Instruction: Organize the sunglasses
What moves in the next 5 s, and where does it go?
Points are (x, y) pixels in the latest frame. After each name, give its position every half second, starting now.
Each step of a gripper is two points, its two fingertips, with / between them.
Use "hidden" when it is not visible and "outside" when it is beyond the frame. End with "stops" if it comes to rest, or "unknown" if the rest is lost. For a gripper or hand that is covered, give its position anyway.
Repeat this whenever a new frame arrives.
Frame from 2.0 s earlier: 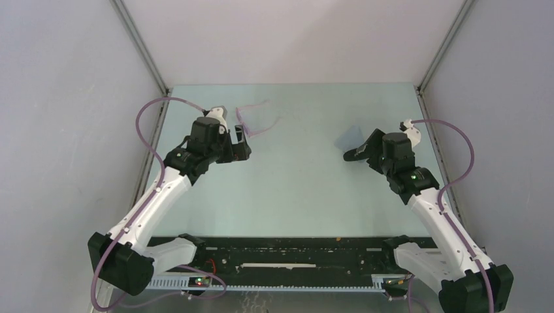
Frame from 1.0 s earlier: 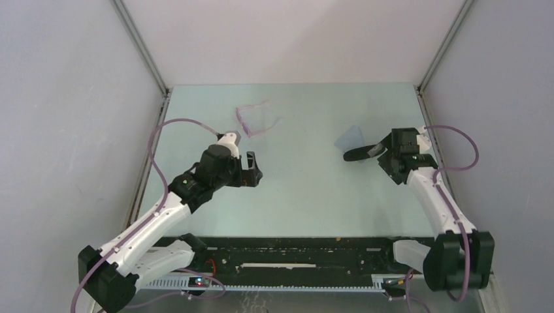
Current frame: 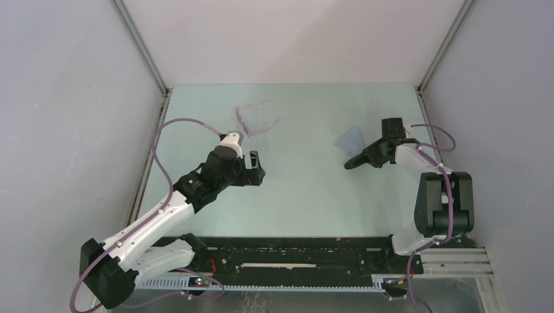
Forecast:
black glasses case with tan lining: (361, 159) (315, 172) (313, 187) (313, 186) (305, 187) (303, 188) (303, 188) (303, 188) (303, 188) (304, 187) (301, 160)
robot's left gripper: (240, 171)/(263, 172) (234, 171)/(257, 169) (234, 173)/(257, 170) (234, 171)/(257, 168) (238, 174)/(261, 171) (259, 175)/(283, 175) (284, 178)/(304, 190) (291, 180)/(309, 194) (291, 183)/(307, 195) (296, 184)/(307, 192) (294, 161)/(304, 160)
robot's right gripper: (364, 155)/(368, 161) (317, 170)/(321, 172) (313, 176)/(330, 180) (309, 180)/(330, 178) (295, 191)/(314, 189) (316, 168)/(335, 172) (347, 168)/(365, 180) (346, 169)/(364, 180) (346, 169)/(364, 181) (345, 171)/(362, 182) (330, 156)/(340, 166)

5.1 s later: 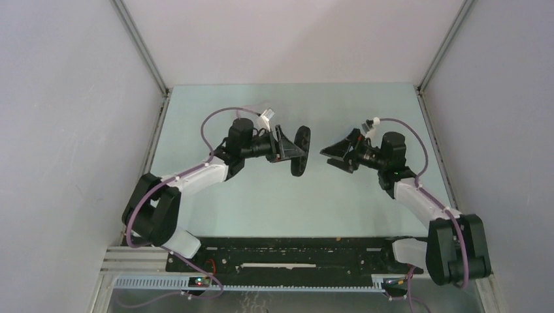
black glasses case with tan lining: (300, 151) (301, 134) (301, 130) (300, 132) (299, 134) (297, 136) (296, 138) (295, 139) (295, 136) (293, 127) (291, 124)
robot's left gripper: (297, 156)/(304, 153) (302, 137)/(301, 130) (302, 135)/(299, 128) (301, 138)/(298, 131) (300, 138)/(298, 130) (299, 140)/(298, 130) (295, 134)/(296, 124) (295, 134)/(296, 126) (294, 131)/(295, 124) (288, 122)/(286, 115) (284, 123)/(283, 118)
robot's right gripper: (321, 151)/(327, 159) (309, 141)/(308, 149) (305, 137)/(302, 144) (300, 138)/(298, 144) (298, 139)/(297, 145) (298, 143)/(296, 149) (296, 145)/(295, 151) (295, 146)/(294, 152) (299, 140)/(296, 148) (302, 127)/(296, 139) (302, 125)/(295, 137)

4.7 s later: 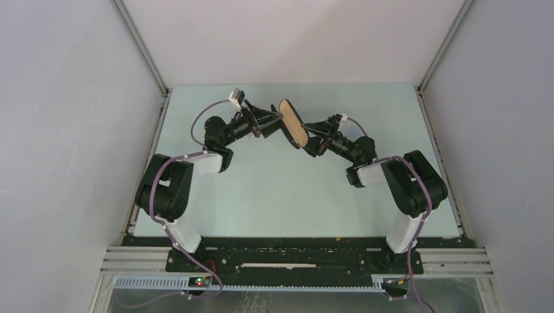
black glasses case with tan lining: (291, 124) (292, 125) (296, 133) (298, 137) (301, 153) (302, 160) (304, 161) (310, 160) (312, 156) (299, 142) (286, 145)
robot's left gripper: (285, 122)/(283, 115) (283, 125)/(282, 121) (286, 131)/(285, 128) (288, 135)/(286, 132) (288, 151)/(287, 146) (293, 156)/(291, 152) (293, 158)/(291, 151) (261, 152)/(277, 150) (231, 155)/(253, 152) (224, 155)/(247, 152) (225, 157)/(248, 154)
robot's right gripper: (300, 126)/(294, 138) (303, 125)/(296, 137) (304, 126)/(296, 140) (312, 133)/(305, 150) (312, 138)/(320, 144) (307, 162)/(309, 163) (309, 165)/(309, 165) (329, 165)/(329, 165) (318, 167)/(318, 167) (302, 155)/(302, 155) (299, 146)/(308, 159)

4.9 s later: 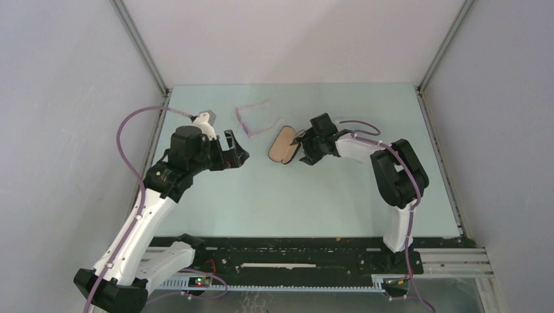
light blue cleaning cloth: (351, 143) (351, 143) (351, 143) (351, 143) (351, 143) (343, 168) (337, 189) stops
robot's left gripper: (225, 156)/(247, 154) (236, 158)/(258, 157) (273, 174)/(294, 178) (275, 174)/(295, 178) (275, 174)/(296, 178) (274, 174)/(295, 178) (279, 172)/(300, 175) (258, 160)/(279, 156) (251, 170)/(271, 163) stops
robot's right gripper: (294, 145)/(302, 158) (346, 135)/(359, 143) (358, 159)/(368, 164) (362, 159)/(366, 162) (360, 158)/(360, 158) (348, 175)/(348, 175) (336, 204)/(345, 206) (320, 178)/(328, 178) (318, 178)/(319, 178) (331, 173)/(331, 173) (320, 178)/(327, 178)

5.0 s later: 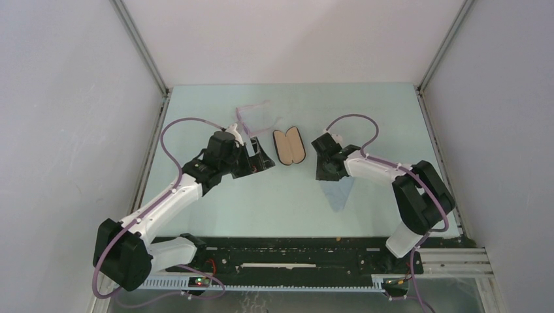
light blue cleaning cloth: (337, 189) (336, 189) (342, 187) (350, 192) (352, 198) (352, 198) (352, 198) (352, 199) (336, 186) (336, 193) (336, 194)
robot's left gripper: (254, 169)/(273, 163) (254, 169)/(273, 163) (255, 169)/(274, 164) (290, 174)/(310, 174) (309, 191)/(328, 195) (326, 179)/(343, 183) (333, 188)/(347, 192) (342, 192)/(342, 192) (325, 170)/(325, 170) (313, 164)/(321, 166) (311, 184)/(323, 187)
robot's right gripper: (320, 178)/(327, 179) (323, 179)/(323, 179) (335, 168)/(335, 168) (369, 201)/(369, 201) (372, 199)/(372, 199) (371, 202)/(371, 202) (370, 202)/(370, 202) (369, 202)/(369, 202) (350, 202)/(350, 202) (349, 203)/(353, 206) (355, 205)/(356, 206)

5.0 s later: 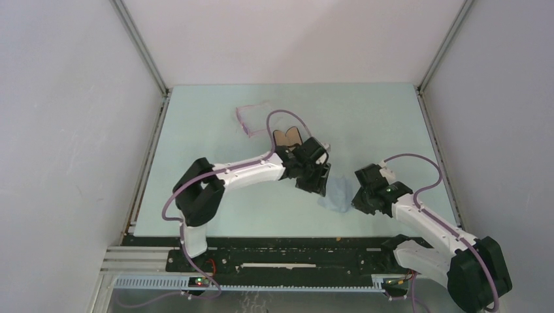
robot's left gripper: (313, 191)/(325, 194) (317, 205)/(325, 207) (317, 202)/(322, 203) (319, 200)/(319, 200) (314, 203)/(314, 203) (312, 199)/(316, 200) (311, 200)/(317, 201) (316, 199)/(324, 201) (322, 200)/(322, 200) (319, 203)/(319, 203) (316, 205)/(316, 205)

